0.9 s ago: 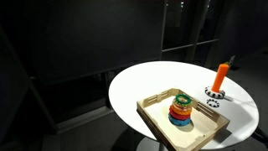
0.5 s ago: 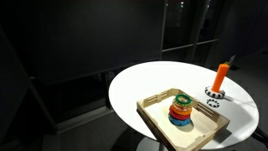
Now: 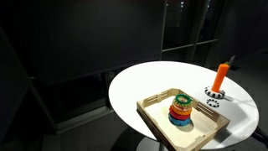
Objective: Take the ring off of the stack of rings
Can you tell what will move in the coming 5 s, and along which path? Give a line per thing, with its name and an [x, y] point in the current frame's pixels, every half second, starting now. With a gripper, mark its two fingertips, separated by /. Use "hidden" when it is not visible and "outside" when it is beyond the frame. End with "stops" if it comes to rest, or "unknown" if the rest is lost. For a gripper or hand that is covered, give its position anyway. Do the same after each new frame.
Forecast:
black robot gripper: outside outside outside [224, 45]/[235, 42] [221, 49]/[232, 46] [213, 60]/[223, 54] [200, 74]/[211, 67] [195, 82]/[206, 75] [194, 88]/[204, 80] [187, 95]/[197, 86] [182, 98]/[192, 89]

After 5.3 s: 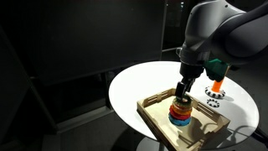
dark green ring: [183, 99] [183, 99] [184, 96] [195, 93] [207, 92] [218, 97] [220, 101] [222, 105] [224, 109] [225, 111] [225, 111]
black robot gripper: [178, 100]/[188, 91] [178, 99]/[183, 95] [179, 97]/[182, 95] [189, 94]/[192, 92] [200, 93]/[203, 91] [210, 98]/[213, 96] [213, 102]/[216, 99] [213, 105]/[220, 100] [214, 107]/[223, 100] [216, 107]/[227, 98] [222, 102]/[232, 94]

